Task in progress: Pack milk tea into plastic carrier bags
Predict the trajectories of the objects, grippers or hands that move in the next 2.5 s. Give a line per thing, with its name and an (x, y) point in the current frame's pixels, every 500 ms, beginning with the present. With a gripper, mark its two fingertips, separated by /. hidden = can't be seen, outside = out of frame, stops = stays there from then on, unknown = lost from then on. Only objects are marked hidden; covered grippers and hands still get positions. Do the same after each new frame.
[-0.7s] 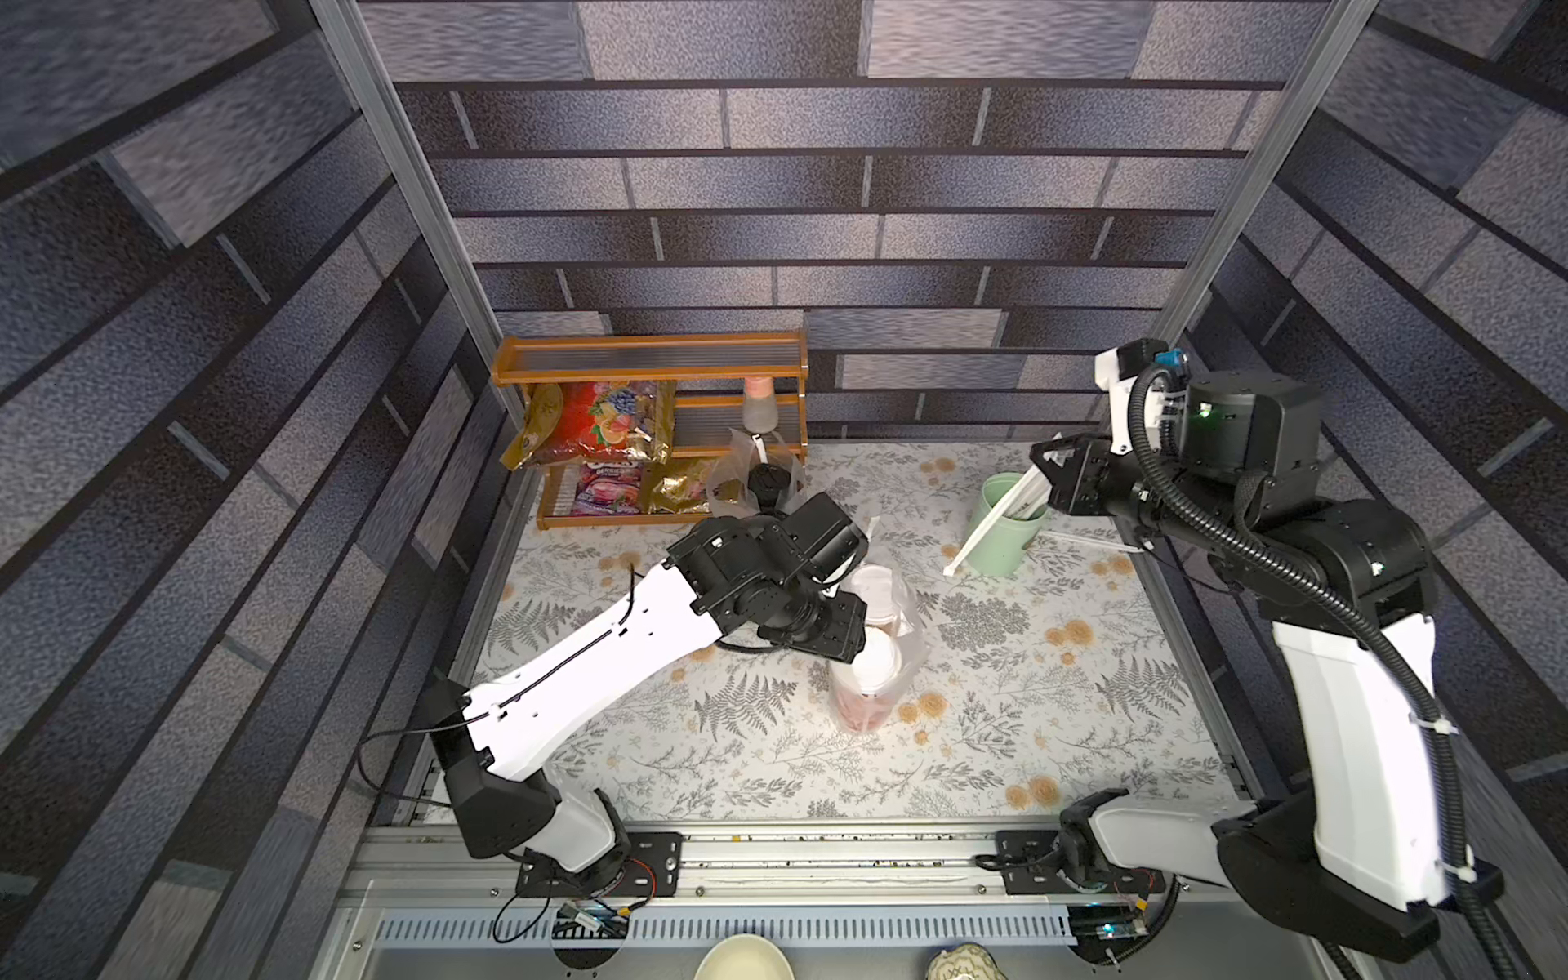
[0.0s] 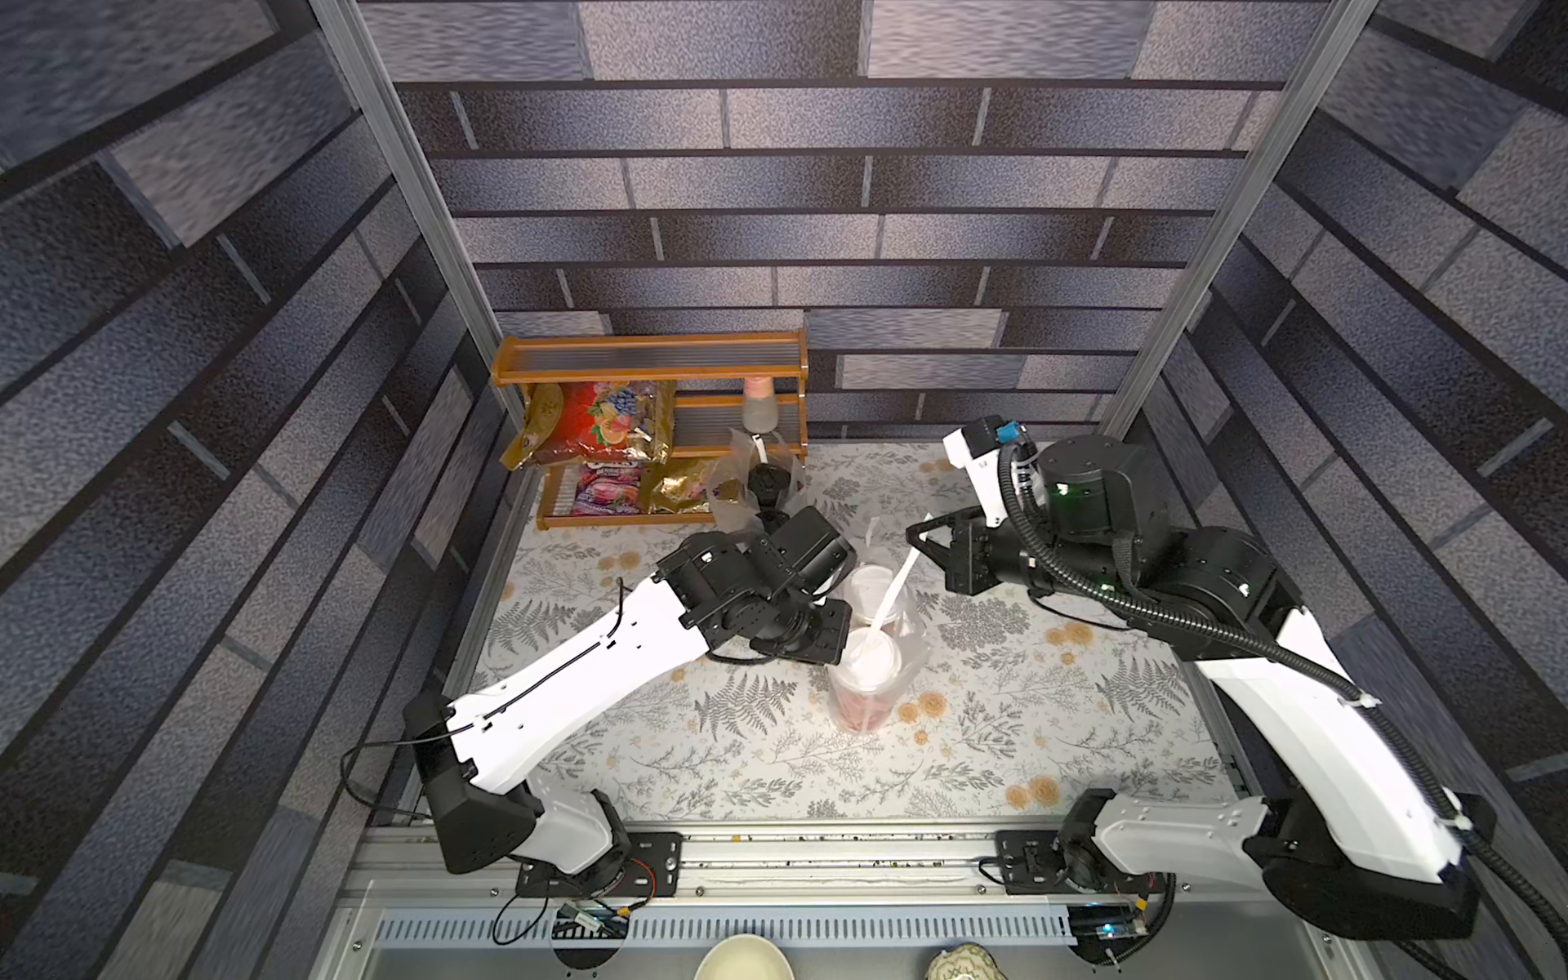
white wrapped straw: (897, 586) (870, 654) (850, 698) stops
left gripper: (835, 661)/(848, 627) (833, 657)/(845, 622) (833, 654)/(845, 622) (831, 649)/(840, 612) (733, 611)/(723, 570) (665, 616)/(651, 579)
right gripper: (909, 534)/(914, 544) (867, 595)/(872, 608) (850, 664)/(858, 676) (853, 661)/(870, 688) (949, 588)/(955, 624) (993, 585)/(996, 617)

